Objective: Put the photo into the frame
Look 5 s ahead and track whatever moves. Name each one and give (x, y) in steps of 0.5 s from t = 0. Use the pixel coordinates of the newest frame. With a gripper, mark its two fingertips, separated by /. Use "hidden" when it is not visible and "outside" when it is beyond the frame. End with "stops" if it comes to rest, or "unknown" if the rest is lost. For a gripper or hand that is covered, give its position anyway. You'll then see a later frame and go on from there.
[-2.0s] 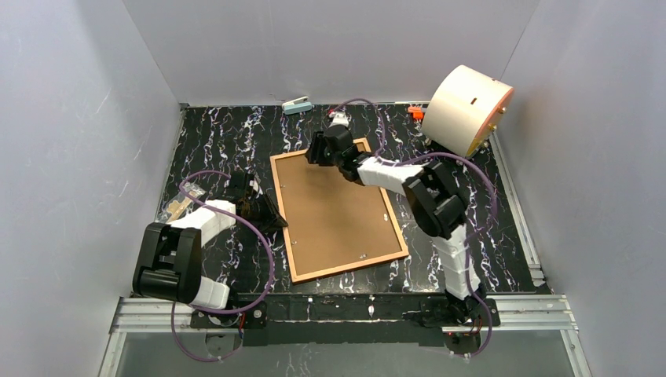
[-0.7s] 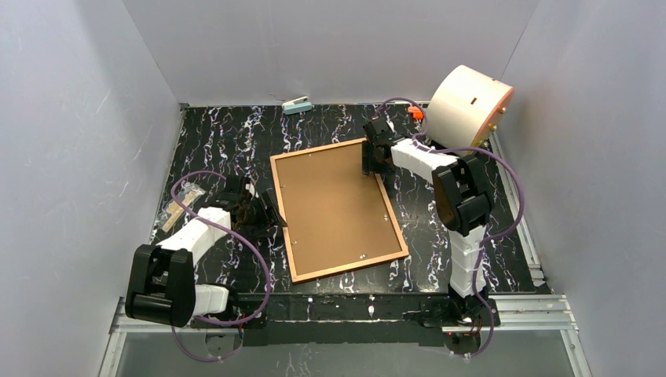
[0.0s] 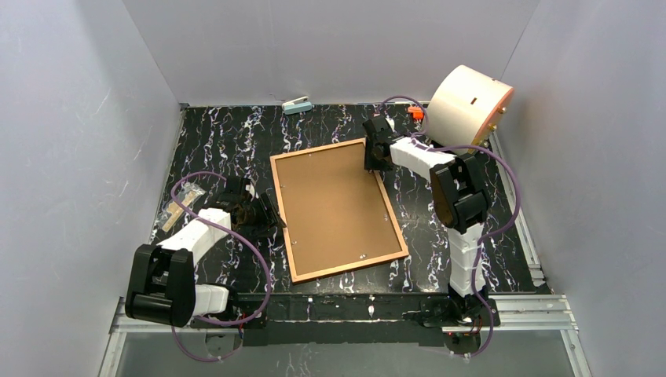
robot's right gripper: (371, 169)/(381, 170) (373, 169)/(379, 169) (373, 169)/(386, 170) (385, 198)/(404, 199) (384, 215)/(403, 217) (381, 218)/(399, 220) (386, 216)/(396, 217) (388, 217)/(395, 217) (389, 215)/(395, 216) (386, 211)/(398, 212) (370, 230)/(382, 231)

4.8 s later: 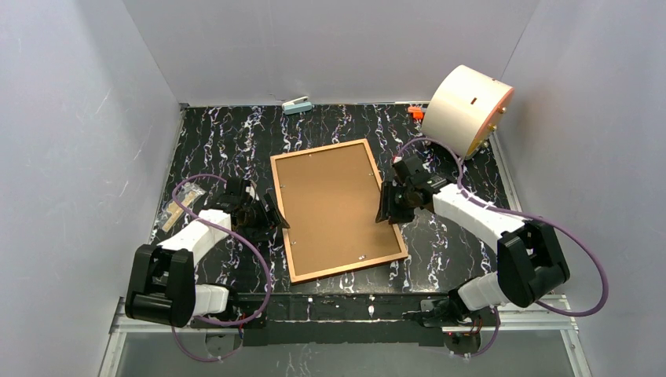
robot's left gripper: (270, 238)/(288, 226) (270, 246)/(289, 233) (280, 244)/(288, 239) (283, 232)/(287, 230) (274, 218)/(283, 215) (268, 230)/(286, 222) (275, 242)/(285, 237) (279, 245)/(287, 241) (280, 244)/(287, 241) (277, 243)/(286, 239) (272, 239)/(289, 231)
robot's right gripper: (377, 221)/(388, 222) (361, 234)/(372, 235) (359, 234)/(369, 236) (358, 236)/(368, 238) (355, 237)/(364, 239) (345, 238)/(352, 239) (344, 240)/(350, 241) (345, 243)/(351, 244) (343, 246)/(349, 246) (354, 226)/(365, 225) (387, 203)/(406, 206)

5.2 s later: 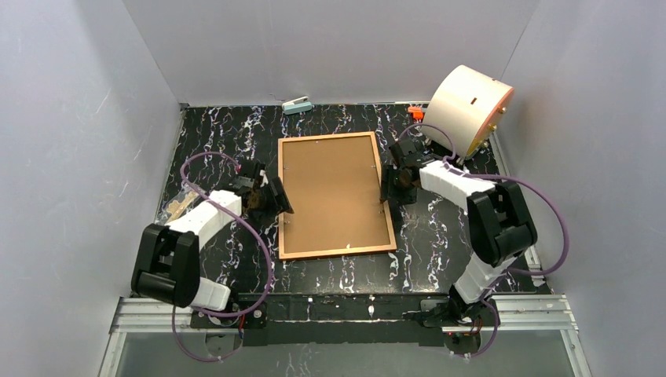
wooden picture frame: (332, 195) (332, 196) (331, 201) (332, 210) (333, 212) (333, 212) (333, 212) (333, 212) (336, 209) (343, 207) (344, 206)
robot's left gripper: (272, 221)/(292, 211) (270, 208)/(290, 200) (278, 200)/(294, 194) (281, 200)/(296, 195) (279, 199)/(292, 194) (281, 196)/(290, 192) (281, 197)/(290, 193) (280, 199)/(289, 195) (280, 206)/(287, 203) (281, 214)/(292, 207) (256, 226)/(273, 212)
robot's right gripper: (382, 201)/(399, 203) (382, 197)/(388, 198) (381, 209)/(383, 209) (379, 240)/(381, 240) (384, 235)/(395, 237) (381, 232)/(389, 233) (379, 232)/(386, 234) (380, 231)/(384, 232) (385, 219)/(389, 220) (374, 195)/(387, 198) (293, 195)/(309, 194)

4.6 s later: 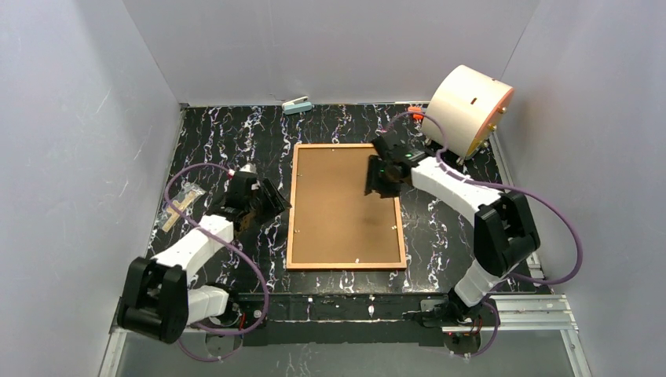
robot's left gripper: (277, 213)/(290, 205) (255, 229)/(273, 213) (256, 237)/(274, 221) (264, 239)/(282, 224) (272, 241)/(289, 227) (267, 240)/(283, 226) (264, 242)/(281, 228) (268, 240)/(284, 227) (274, 241)/(289, 228) (271, 241)/(287, 227) (268, 241)/(284, 227)
robot's right gripper: (365, 194)/(380, 196) (290, 197)/(305, 196) (291, 204)/(303, 202) (291, 205)/(303, 202) (290, 205)/(303, 203) (285, 188)/(296, 186) (288, 199)/(299, 197) (289, 205)/(300, 202) (289, 205)/(300, 202) (290, 201)/(301, 199) (309, 181)/(326, 178)

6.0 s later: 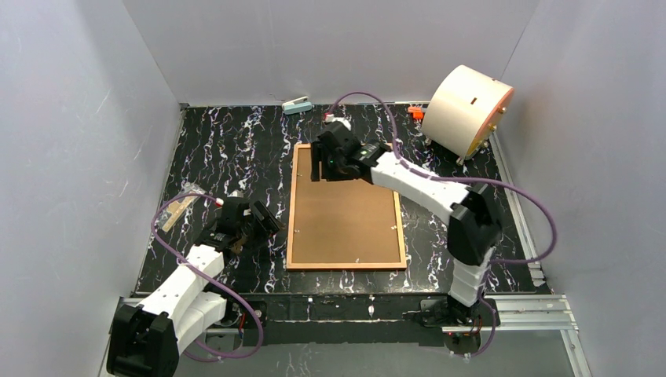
wooden picture frame: (344, 206) (344, 206) (344, 206) (346, 206) (348, 207) (349, 205) (350, 201) (333, 189) (314, 175) (289, 156) (289, 157)
robot's left gripper: (266, 240)/(283, 226) (265, 241)/(282, 227) (265, 242)/(282, 228) (269, 242)/(286, 228) (288, 238)/(302, 225) (302, 230)/(309, 220) (306, 224)/(308, 220) (294, 201)/(298, 198) (275, 167)/(281, 166) (265, 139)/(272, 140) (274, 143)/(281, 145)
robot's right gripper: (312, 178)/(332, 177) (286, 203)/(302, 201) (289, 206)/(302, 204) (293, 204)/(297, 203) (295, 206)/(299, 205) (294, 204)/(297, 203) (291, 197)/(300, 196) (291, 158)/(313, 157) (318, 144)/(337, 147) (310, 137)/(332, 142) (297, 115)/(322, 125)

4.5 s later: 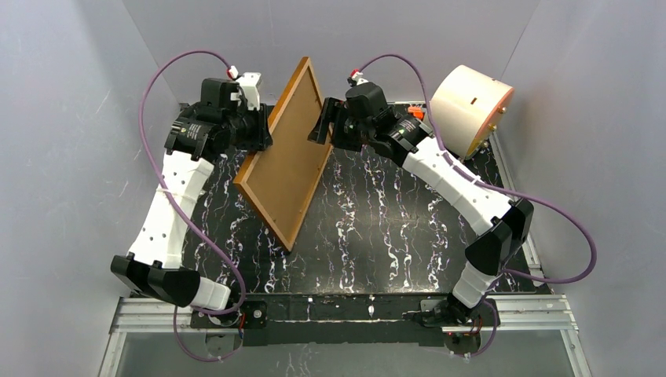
wooden picture frame: (288, 156) (289, 157) (290, 158) (300, 169) (310, 180) (323, 191) (338, 200) (341, 205) (341, 208) (335, 203) (333, 200)
robot's left gripper: (265, 139)/(272, 140) (274, 143)/(281, 145) (276, 144)/(283, 146) (281, 145)/(290, 148) (291, 145)/(315, 155) (300, 149)/(325, 155) (279, 171)/(308, 165) (275, 181)/(302, 171) (269, 185)/(295, 174) (279, 200)/(297, 192) (269, 196)/(290, 187)
robot's right gripper: (310, 137)/(332, 142) (297, 115)/(321, 124) (289, 110)/(315, 118) (291, 109)/(315, 115) (304, 118)/(326, 122) (350, 143)/(368, 151) (374, 189)/(387, 196) (383, 187)/(396, 196) (390, 191)/(407, 204) (385, 188)/(394, 195) (380, 165)/(393, 174)

